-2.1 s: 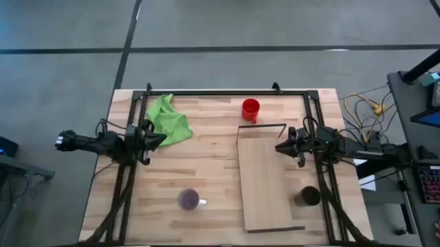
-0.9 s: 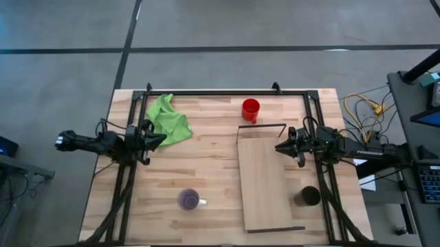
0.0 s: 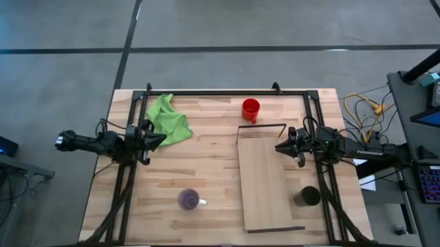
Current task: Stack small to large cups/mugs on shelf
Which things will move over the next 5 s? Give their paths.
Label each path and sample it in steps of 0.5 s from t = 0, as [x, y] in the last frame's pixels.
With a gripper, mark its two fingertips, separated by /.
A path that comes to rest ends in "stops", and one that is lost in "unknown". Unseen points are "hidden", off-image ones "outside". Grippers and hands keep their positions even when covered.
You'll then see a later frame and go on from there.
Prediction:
robot's left gripper: [168, 138]/[168, 138] [168, 138]/[168, 138] [168, 138]/[168, 138] [168, 138]/[168, 138] [168, 137]/[168, 137] [168, 136]/[168, 136] [168, 134]/[168, 134] [168, 133]/[168, 133] [166, 139]/[166, 139] [169, 136]/[169, 136] [154, 117]/[154, 117]
robot's right gripper: [275, 149]/[275, 147] [275, 149]/[275, 147] [275, 149]/[275, 147] [275, 149]/[275, 147] [275, 149]/[275, 147] [275, 149]/[275, 147] [275, 149]/[275, 147] [275, 149]/[275, 147] [275, 149]/[275, 147] [291, 131]/[290, 128] [324, 101]/[322, 97]

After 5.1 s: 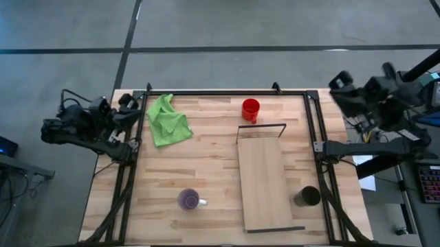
robot's left gripper: [151, 115]/[151, 115] [168, 121]/[168, 121] [178, 119]/[178, 119] [184, 113]/[184, 113] [187, 110]/[187, 110] [191, 111]/[192, 114] [195, 111]/[197, 117] [197, 113]/[199, 119] [198, 114]/[200, 120] stops
robot's right gripper: [332, 94]/[330, 91] [358, 69]/[355, 66] [310, 94]/[309, 91] [297, 113]/[296, 111] [284, 125]/[284, 121] [301, 149]/[302, 145] [310, 170]/[312, 165] [310, 183]/[312, 178] [314, 186]/[315, 183] [314, 187]/[316, 184] [312, 190]/[313, 186]

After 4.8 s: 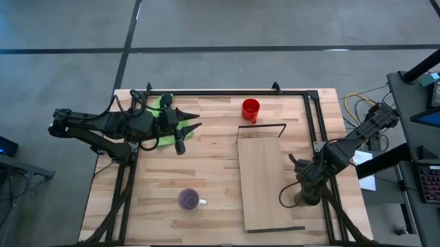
dark green cup: [307, 196] [307, 196] [299, 196] [291, 196] [283, 202] [276, 210] [273, 212] stops
robot's left gripper: [200, 115]/[202, 121] [200, 115]/[202, 121] [200, 115]/[202, 121] [201, 113]/[203, 119] [202, 113]/[204, 120] [203, 116]/[204, 122] [203, 118]/[204, 125] [203, 119]/[204, 125] [203, 118]/[204, 125] [192, 132]/[193, 138] [190, 172]/[188, 178]
robot's right gripper: [312, 190]/[313, 186] [312, 189]/[313, 186] [310, 190]/[310, 190] [301, 185]/[301, 185] [289, 193]/[289, 193] [281, 201]/[281, 201] [280, 202]/[280, 202] [279, 203]/[280, 200] [278, 207]/[278, 204] [279, 189]/[280, 186] [271, 172]/[272, 169]

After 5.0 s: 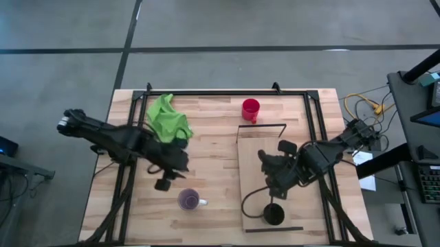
purple and white mug: [190, 200] [190, 200] [190, 200] [190, 200] [190, 200] [190, 200] [199, 196] [212, 188] [226, 183] [242, 180] [254, 172]
robot's left gripper: [190, 172]/[188, 178] [194, 185]/[192, 190] [195, 187]/[193, 192] [198, 189]/[196, 194] [198, 189]/[196, 194] [199, 191]/[197, 194] [205, 189]/[204, 189] [219, 178]/[219, 178] [226, 170]/[226, 171] [245, 169]/[245, 169] [257, 161]/[257, 162]
robot's right gripper: [271, 172]/[272, 169] [270, 172]/[271, 169] [265, 170]/[266, 168] [263, 170]/[265, 167] [263, 170]/[264, 168] [262, 170]/[264, 168] [262, 170]/[264, 168] [262, 166]/[263, 163] [270, 156]/[271, 153] [279, 148]/[281, 146] [289, 143]/[290, 142]

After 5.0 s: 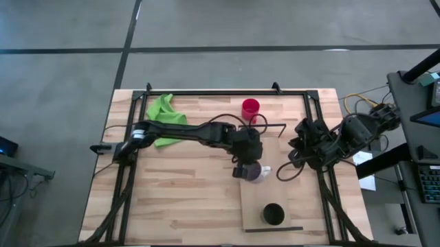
purple and white mug: [254, 172] [257, 174] [259, 174] [259, 175] [260, 175] stops
robot's left gripper: [257, 161]/[257, 162] [260, 163]/[260, 164] [263, 164]/[263, 164] [262, 165]/[262, 165] [259, 167]/[259, 167] [259, 166]/[259, 167] [263, 166]/[263, 167] [266, 166]/[266, 167] [269, 161]/[269, 162] [258, 129]/[258, 130] [239, 102]/[240, 104]
robot's right gripper: [289, 143]/[290, 142] [294, 142]/[295, 141] [294, 143]/[295, 142] [291, 146]/[292, 145] [285, 150]/[286, 149] [282, 153]/[283, 152] [280, 155]/[281, 154] [279, 155]/[281, 154] [279, 155]/[281, 154] [278, 156]/[279, 155] [278, 152]/[279, 150]

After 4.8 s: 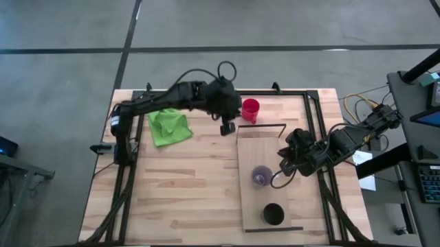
robot's left gripper: [241, 112]/[241, 114] [247, 101]/[247, 103] [247, 103]/[248, 104] [245, 96]/[245, 97] [243, 92]/[243, 93] stops
robot's right gripper: [278, 153]/[279, 151] [278, 142]/[280, 140] [288, 115]/[290, 114] [292, 106]/[293, 106] [276, 95]/[278, 95] [263, 101]/[264, 101] [258, 102]/[260, 102] [259, 107]/[260, 107] [258, 109]/[259, 109] stops

